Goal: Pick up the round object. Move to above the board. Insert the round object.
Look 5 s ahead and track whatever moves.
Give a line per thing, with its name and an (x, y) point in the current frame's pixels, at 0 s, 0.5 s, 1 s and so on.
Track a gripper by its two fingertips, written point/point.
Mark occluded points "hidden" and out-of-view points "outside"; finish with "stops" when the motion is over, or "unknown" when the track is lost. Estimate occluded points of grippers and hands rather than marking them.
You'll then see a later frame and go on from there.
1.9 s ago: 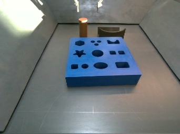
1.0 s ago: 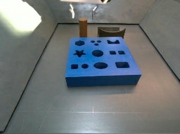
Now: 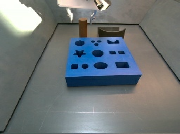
brown cylinder peg: (83, 29) (83, 29) (83, 29) (82, 28) (81, 27) (82, 26) (81, 16) (81, 3) (80, 0) (80, 0) (83, 7)
gripper: (90, 24)/(74, 23) (90, 25)/(73, 24) (90, 28)/(74, 27) (86, 28)/(79, 27) (85, 27)/(78, 26) (86, 25)/(79, 25) (86, 15)/(78, 14) (86, 0)/outside outside outside (90, 1)/(78, 0)

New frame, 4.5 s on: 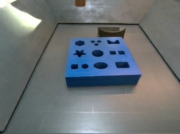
brown cylinder peg: (80, 0) (83, 7) (86, 15) (89, 22) (96, 27) (102, 33) (107, 38) (104, 39) (101, 40) (98, 40) (97, 40)
gripper: outside (90, 1)/(78, 0) (97, 18)/(82, 17) (96, 20)/(81, 18) (101, 31)/(88, 30) (114, 37)/(102, 37) (114, 36)/(102, 36) (110, 38)/(99, 38) (107, 39)/(96, 38) (104, 38)/(93, 37) (104, 40)/(93, 39)

